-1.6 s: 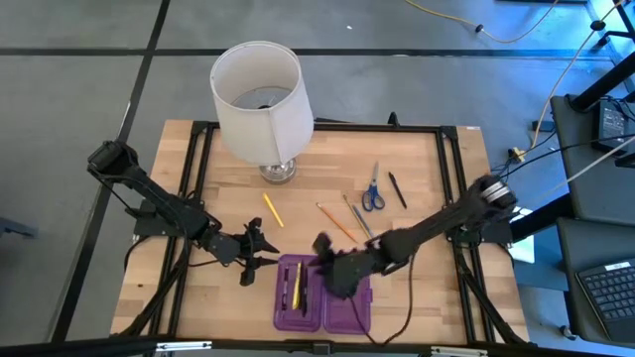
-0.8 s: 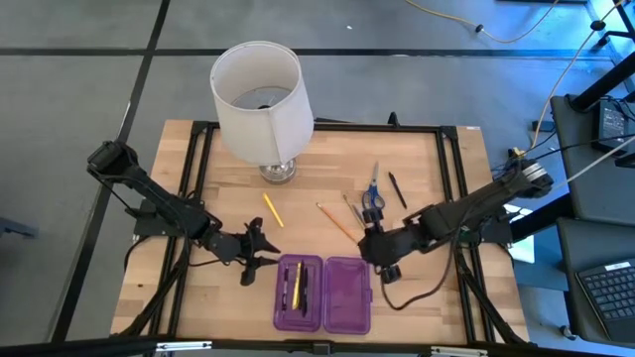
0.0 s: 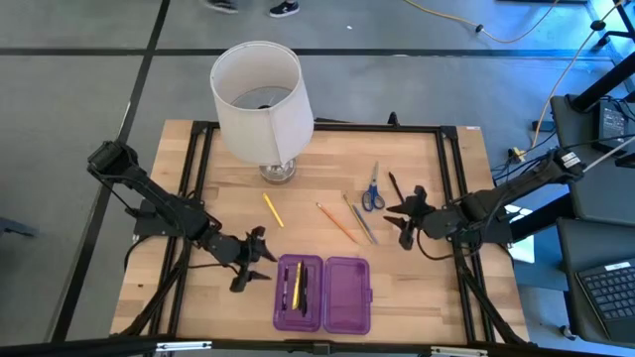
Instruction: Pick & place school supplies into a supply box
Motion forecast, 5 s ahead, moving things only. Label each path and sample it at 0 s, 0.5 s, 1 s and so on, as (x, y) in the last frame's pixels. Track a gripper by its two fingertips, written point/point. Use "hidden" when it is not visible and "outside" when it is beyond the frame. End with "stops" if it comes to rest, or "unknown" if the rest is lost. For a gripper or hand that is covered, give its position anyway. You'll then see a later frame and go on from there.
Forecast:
yellow marker: (273, 209) (273, 209) (273, 209) (272, 210) (272, 211) (273, 215) (290, 248) (303, 285) (303, 296) (297, 295) (297, 295)
robot's left gripper: (277, 262)/(272, 278) (274, 223)/(273, 237) (271, 200)/(269, 214) (272, 201)/(269, 214) (270, 209)/(270, 215) (271, 217)/(271, 218) (289, 245)/(288, 246) (301, 284)/(299, 285) (304, 293)/(302, 293) (295, 289)/(292, 290) (299, 289)/(296, 289)

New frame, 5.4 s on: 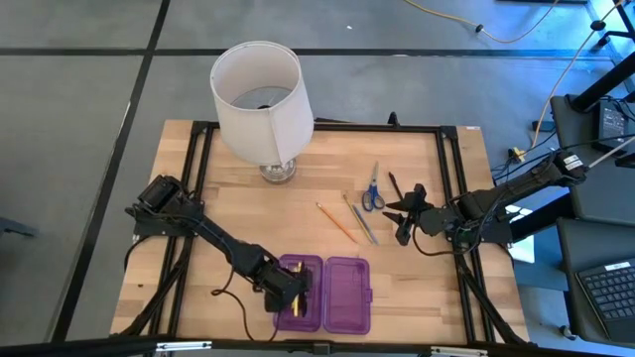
black pen: (398, 190) (398, 190) (398, 190) (398, 190) (398, 190) (398, 190) (398, 190) (398, 190) (401, 191) (387, 199) (346, 217)
robot's left gripper: (298, 288)/(295, 289) (296, 286)/(293, 286) (299, 290)/(294, 289) (305, 272)/(301, 277) (289, 256)/(286, 263) (280, 241)/(278, 247) stops
robot's right gripper: (383, 213)/(386, 206) (383, 213)/(386, 206) (383, 213)/(386, 206) (383, 202)/(387, 197) (400, 188)/(406, 184) (401, 193)/(406, 189) (399, 197)/(405, 193) (398, 198)/(403, 194) (400, 196)/(401, 195) (403, 197)/(404, 197) (352, 214)/(352, 213)

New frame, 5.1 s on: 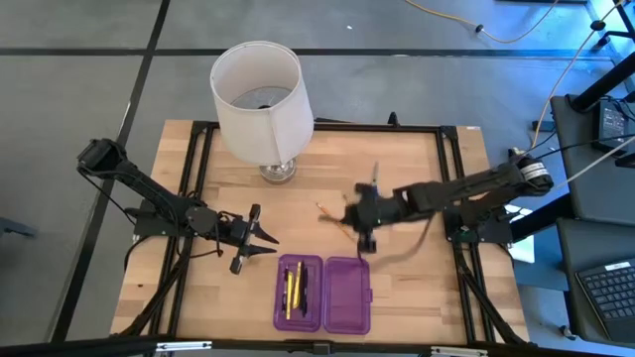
black pen: (338, 221) (316, 280) (310, 293) (314, 294) (317, 294) stops
robot's left gripper: (279, 244)/(277, 251) (279, 244)/(277, 251) (279, 245)/(277, 251) (279, 245)/(277, 252) (279, 245)/(277, 252) (279, 245)/(277, 252) (278, 248)/(276, 254) (278, 247)/(276, 253) (299, 231)/(299, 237) (312, 227)/(311, 232) (314, 225)/(312, 235)
robot's right gripper: (342, 224)/(342, 223) (319, 270)/(318, 269) (315, 282)/(313, 281) (317, 286)/(315, 286) (318, 285)/(316, 285) (318, 282)/(313, 280) (340, 258)/(339, 252) (377, 233)/(379, 228) (379, 224)/(382, 219) (378, 222)/(381, 217) (389, 222)/(392, 218)

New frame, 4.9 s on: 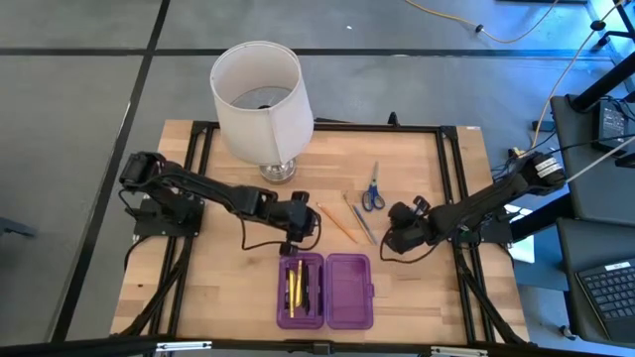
robot's left gripper: (314, 226)/(312, 234) (313, 222)/(311, 237) (316, 204)/(314, 219) (321, 200)/(315, 212) (320, 200)/(315, 208) (319, 204)/(315, 210) (314, 210)/(313, 212) (306, 222)/(306, 223) (302, 227)/(301, 230) stops

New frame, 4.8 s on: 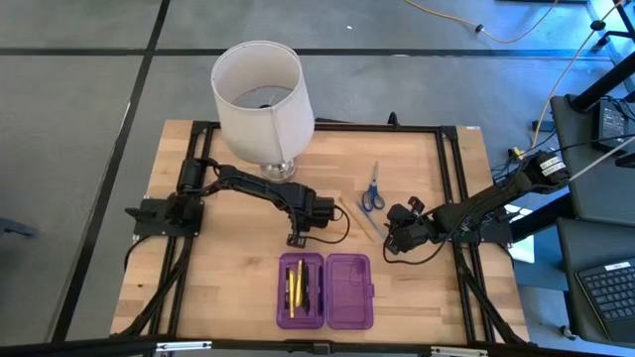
orange pencil: (331, 220) (328, 225) (322, 235) (301, 296) (302, 301) (305, 297) (310, 292) stops
robot's left gripper: (304, 227)/(303, 228) (305, 223)/(305, 224) (297, 227)/(297, 227) (293, 257)/(292, 258) (298, 268)/(298, 269) (302, 265)/(301, 266) (307, 256)/(306, 256) (310, 260)/(309, 260) (315, 262)/(313, 262) stops

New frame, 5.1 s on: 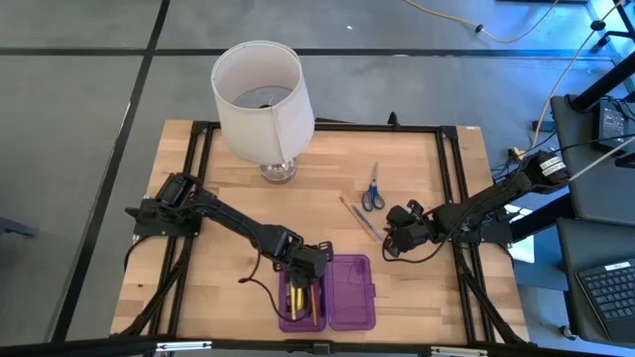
robot's left gripper: (316, 260)/(312, 261) (301, 257)/(297, 262) (292, 254)/(289, 260) (290, 253)/(288, 259) stops
robot's right gripper: (384, 229)/(387, 224) (357, 230)/(359, 224) (347, 207)/(350, 202) (339, 200)/(342, 196) (339, 202)/(342, 198) (339, 205)/(342, 201) (339, 205)/(343, 197) (335, 197)/(342, 189) (339, 198)/(344, 191) stops

